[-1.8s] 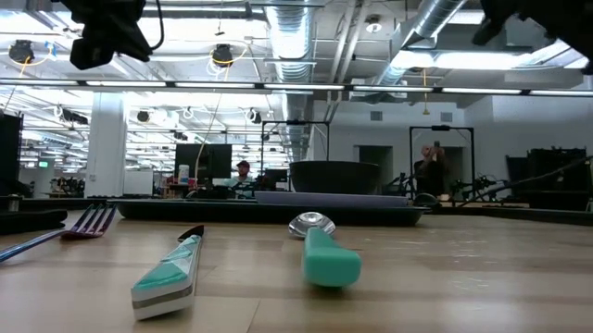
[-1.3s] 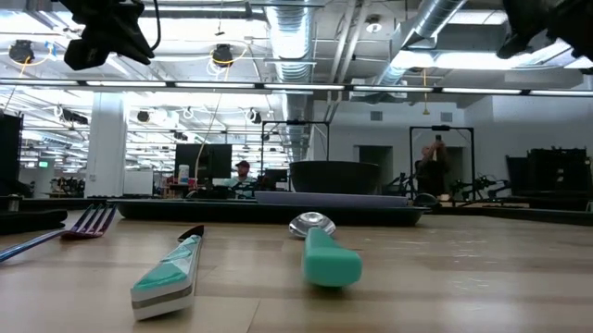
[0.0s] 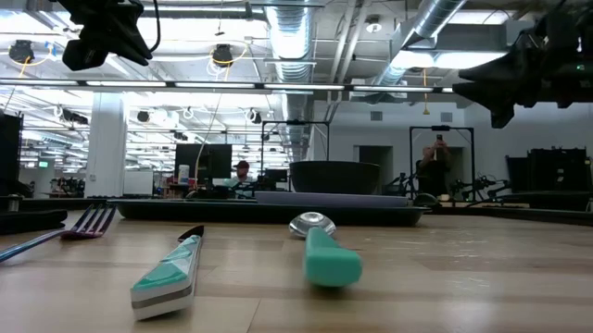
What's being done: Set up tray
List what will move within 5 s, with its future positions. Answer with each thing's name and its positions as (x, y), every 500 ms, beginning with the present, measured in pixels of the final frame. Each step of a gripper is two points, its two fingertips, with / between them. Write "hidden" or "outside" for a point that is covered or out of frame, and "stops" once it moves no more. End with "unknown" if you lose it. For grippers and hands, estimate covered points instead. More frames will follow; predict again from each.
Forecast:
black cloth napkin with white tag: (26, 222) (26, 222) (26, 222) (26, 222) (26, 222) (26, 222) (26, 222) (26, 222) (30, 219) (48, 203) (79, 192)
robot's left gripper: (150, 63)/(152, 59) (150, 62)/(152, 58) (61, 92)/(61, 89) (27, 113)/(21, 104) (27, 150)/(12, 143) (25, 202)/(3, 199) outside outside (8, 227)/(7, 227) (56, 170)/(56, 170) (105, 157)/(105, 157)
robot's right gripper: (458, 74)/(452, 86) (455, 92)/(451, 102) stops

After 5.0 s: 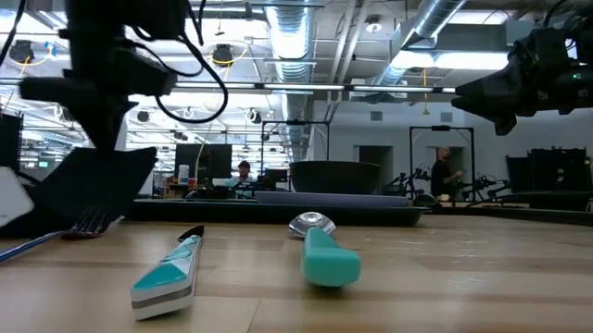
black cloth napkin with white tag: (79, 192) (116, 189) (188, 176) (201, 177) (210, 184) (209, 198) (208, 203) stops
robot's left gripper: (105, 157)/(105, 157) (147, 156)/(147, 156) (199, 136)/(199, 136) (202, 148)/(202, 148) (205, 152)/(205, 152) (209, 148)/(207, 152) (202, 155)/(207, 153) (159, 129)/(164, 125) (120, 94)/(131, 84) (99, 131)/(129, 119) (59, 165)/(101, 159)

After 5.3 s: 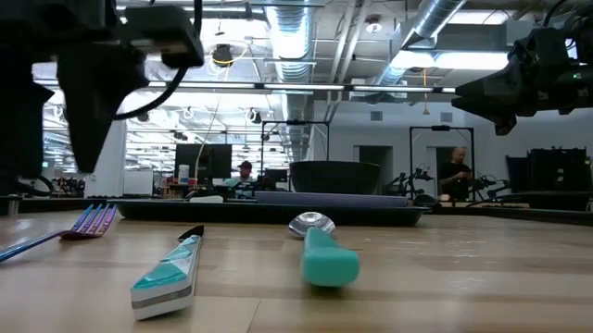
iridescent metal fork: (56, 235) (55, 235) (53, 234) (62, 221) (111, 167) (161, 113) (186, 142) (192, 186) (196, 194) (196, 194) hidden
robot's left gripper: (38, 174)/(84, 169) (2, 259)/(58, 255) (29, 267)/(47, 265) (26, 250)/(27, 250) (150, 111)/(150, 111) (169, 93)/(169, 93) (177, 157)/(177, 157) (188, 195)/(188, 195) (195, 203)/(195, 202) stops

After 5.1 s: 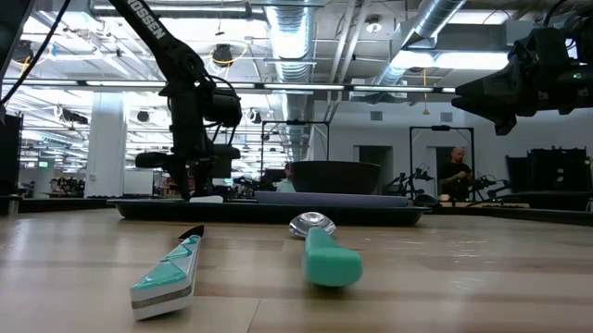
knife with teal and white handle: (173, 270) (173, 270) (173, 270) (173, 270) (173, 270) (173, 270) (173, 270) (172, 270) (165, 268) (158, 266) (156, 265)
robot's left gripper: (190, 203)/(198, 202) (226, 140)/(234, 137) (235, 53)/(247, 43) (189, 71)/(211, 65) (195, 136)/(227, 132) (190, 178)/(224, 176) (167, 238)/(204, 238) (178, 290)/(194, 291) (191, 254)/(195, 254) (184, 255)/(208, 257) (195, 216)/(260, 214)

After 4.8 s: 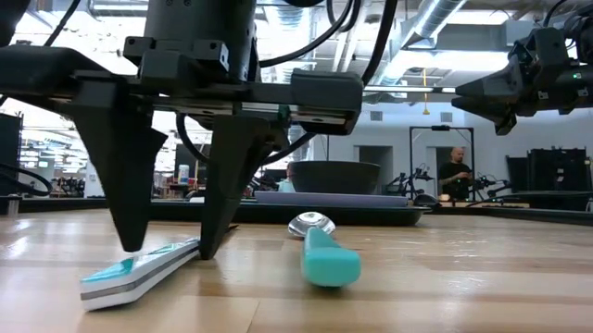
spoon with teal handle: (324, 250) (324, 250) (324, 250) (315, 250) (292, 251) (267, 102) (220, 77) (207, 125) (204, 183) hidden hidden
robot's left gripper: (158, 251)/(221, 257) (282, 160)/(343, 143) (295, 186)/(349, 172) (273, 277)/(337, 270) (297, 277)/(308, 276) (302, 120)/(311, 117) (212, 64)/(216, 63) (214, 145)/(218, 145) (201, 193)/(205, 192) (202, 204)/(206, 203) (198, 204)/(207, 203)

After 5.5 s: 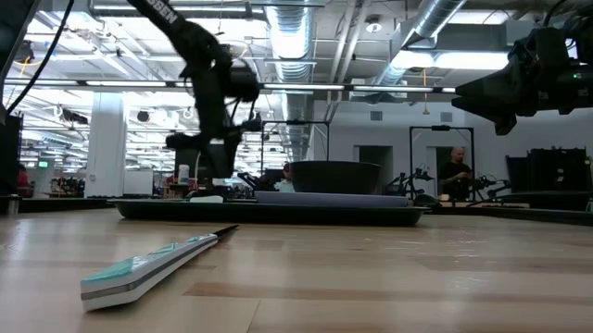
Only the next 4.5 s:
knife with teal and white handle: (156, 265) (156, 265) (156, 265) (156, 265) (159, 265) (159, 264) (146, 264) (158, 221) (201, 149) (249, 72)
robot's left gripper: (221, 180)/(230, 178) (244, 102)/(255, 99) (215, 66)/(239, 58) (194, 142)/(226, 134) (189, 239)/(225, 233) (165, 260)/(200, 256) (163, 292)/(181, 292) (190, 247)/(195, 247) (189, 84)/(193, 84) (252, 72)/(254, 72)

